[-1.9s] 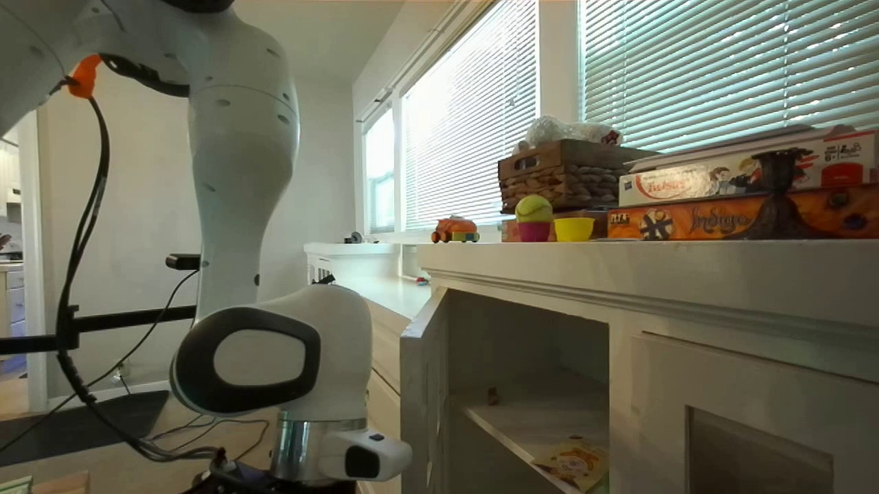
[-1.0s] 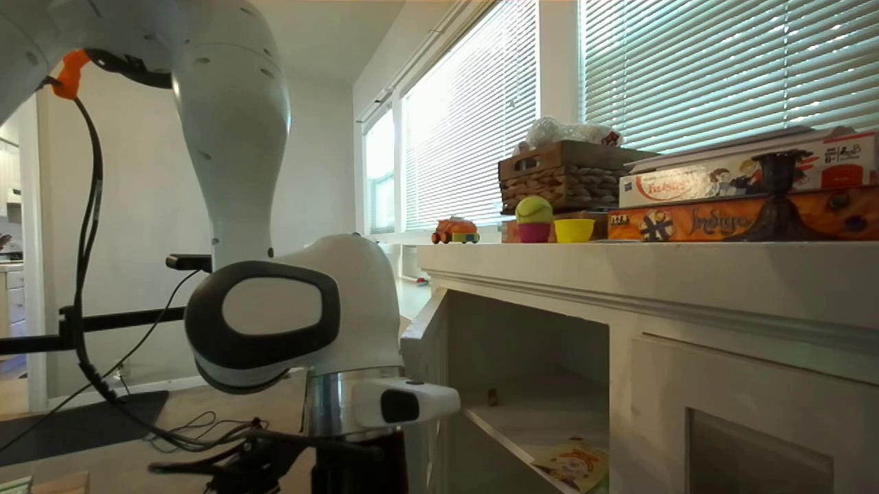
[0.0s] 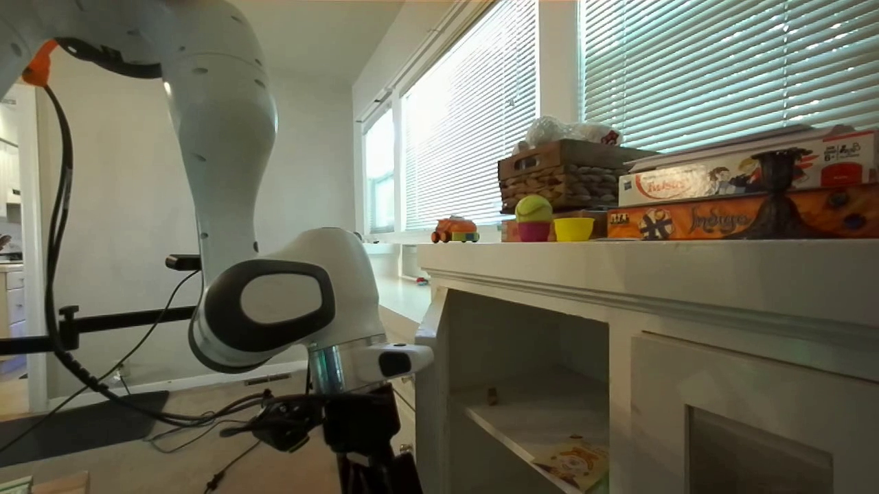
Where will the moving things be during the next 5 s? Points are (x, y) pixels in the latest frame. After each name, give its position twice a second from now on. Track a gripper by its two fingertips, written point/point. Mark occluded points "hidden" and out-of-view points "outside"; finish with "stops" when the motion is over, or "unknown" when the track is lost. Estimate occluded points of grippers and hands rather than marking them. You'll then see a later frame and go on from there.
white glass-paned cabinet door: (431, 414) (450, 414) stops
gripper: outside outside outside/(313, 484) (354, 459)/(314, 450) (383, 398)/(343, 397) (398, 357)/(359, 363) (409, 330)/(372, 338) (415, 311)/(378, 321) (424, 287)/(389, 298) (436, 271)/(415, 281) (453, 263)/(450, 265)

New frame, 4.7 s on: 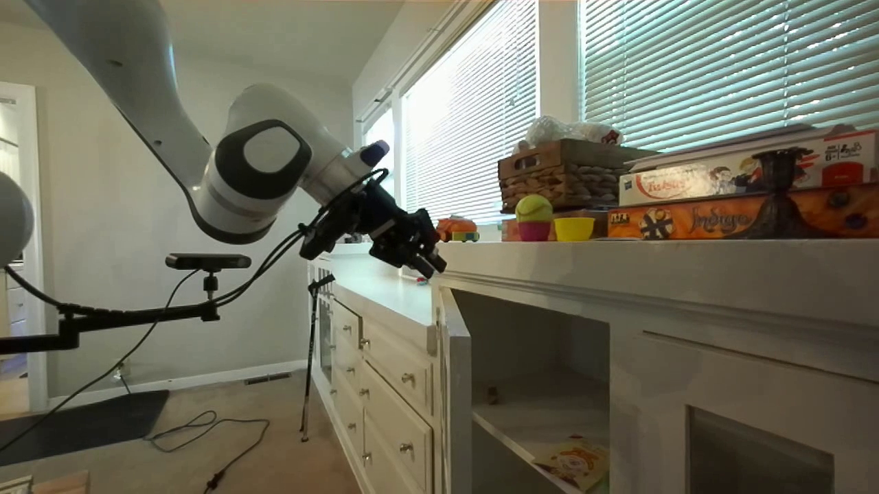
white glass-paned cabinet door: (456, 414) (456, 414) (456, 414) (454, 414) (450, 414) (443, 414) (434, 414) (416, 414) (393, 413) (366, 411) (342, 409)
gripper: (442, 268)/(429, 274) (466, 265)/(465, 266) (474, 300)/(473, 300) (477, 319)/(477, 319) (478, 333)/(478, 333) (484, 335)/(484, 335) (468, 333)/(468, 333) (447, 326)/(447, 326) (429, 321)/(428, 322) (408, 317)/(408, 317) (384, 311)/(379, 312)

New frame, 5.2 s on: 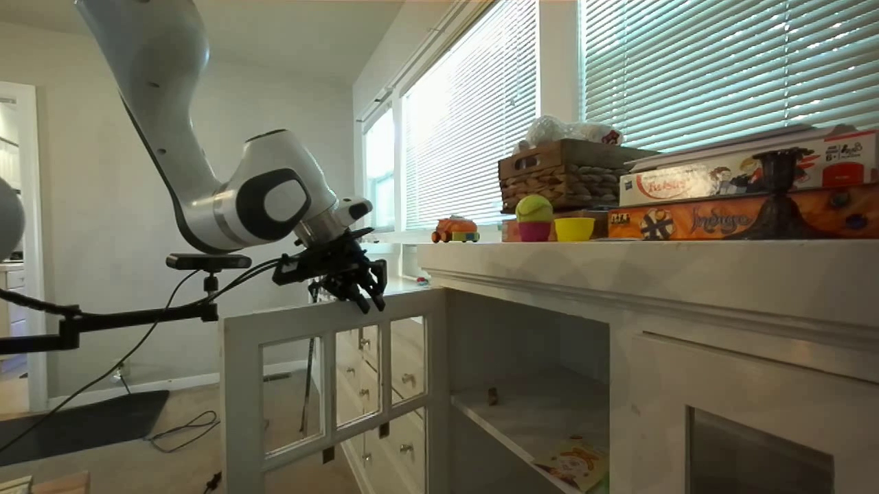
gripper: (380, 308)/(367, 310) (370, 334)/(340, 336) (369, 334)/(340, 336) (369, 334)/(340, 336) (393, 316)/(354, 321) (432, 278)/(395, 288) (445, 249)/(410, 262) (452, 217)/(419, 231) (452, 204)/(421, 222) (463, 218)/(432, 236) (475, 200)/(444, 221)

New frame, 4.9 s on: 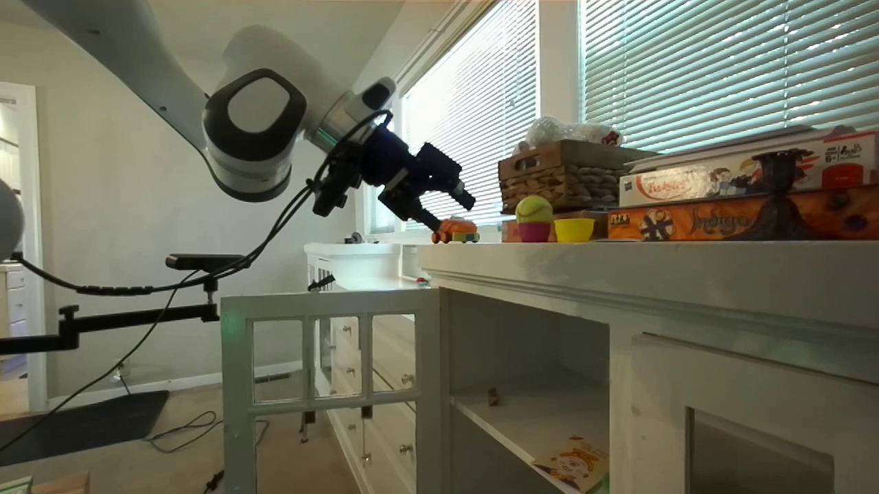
gripper: (470, 206)/(439, 226) (514, 174)/(481, 201) (548, 174)/(511, 196) (573, 178)/(531, 194) (593, 169)/(550, 185) (602, 176)/(559, 189) (583, 199)/(546, 205) (598, 198)/(560, 204) (592, 211)/(556, 213) (601, 223)/(569, 223) (612, 226)/(586, 225)

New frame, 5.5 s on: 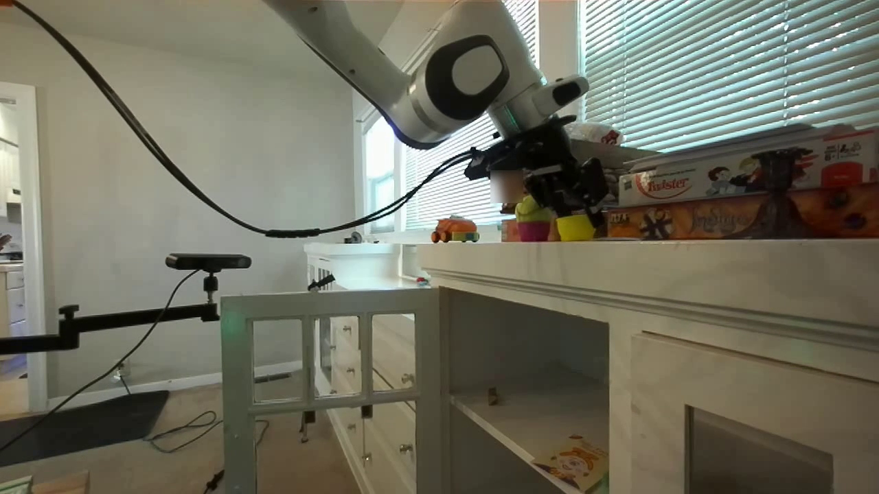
small yellow cup: (577, 228) (533, 226) (484, 240) (445, 284) (438, 340) (453, 389) (480, 423) (498, 423) (514, 416) (529, 423) (539, 430)
gripper: (599, 225)/(573, 226) (546, 224)/(520, 227) (504, 231)/(478, 236) (464, 276)/(439, 277) (459, 338)/(435, 335) (469, 387)/(444, 379) (501, 420)/(475, 410) (516, 420)/(491, 410) (530, 414)/(506, 404) (547, 424)/(523, 415) (556, 429)/(531, 420)

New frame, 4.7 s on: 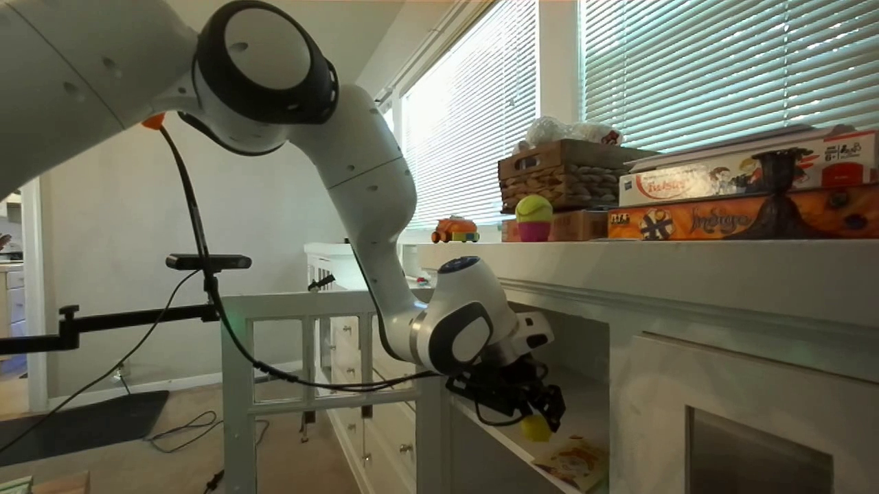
small yellow cup: (536, 427) (541, 433) (545, 440) stops
gripper: (552, 426)/(528, 417) (557, 432)/(533, 422) (563, 436)/(538, 426) (570, 429)/(532, 415) (567, 425)/(530, 411) (547, 422)/(512, 408) (519, 426)/(485, 410) (468, 434)/(438, 415) (465, 413)/(427, 399) (418, 350)/(377, 338) (419, 330)/(377, 319)

